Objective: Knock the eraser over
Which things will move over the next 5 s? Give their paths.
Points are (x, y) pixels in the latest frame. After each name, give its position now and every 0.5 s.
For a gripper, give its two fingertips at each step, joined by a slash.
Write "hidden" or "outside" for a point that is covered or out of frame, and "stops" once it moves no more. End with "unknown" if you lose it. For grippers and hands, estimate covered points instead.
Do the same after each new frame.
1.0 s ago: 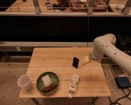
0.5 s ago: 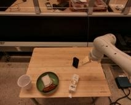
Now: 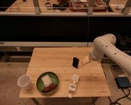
robot's right gripper: (97, 62)/(83, 64) (97, 62)/(83, 64) (97, 62)/(83, 64) (97, 62)/(83, 64) (93, 66)/(83, 67) (88, 67)/(86, 66) (88, 67)/(87, 66) (86, 68)/(84, 67) (79, 69)/(78, 69) (77, 68)/(76, 67) (76, 68)/(75, 67)

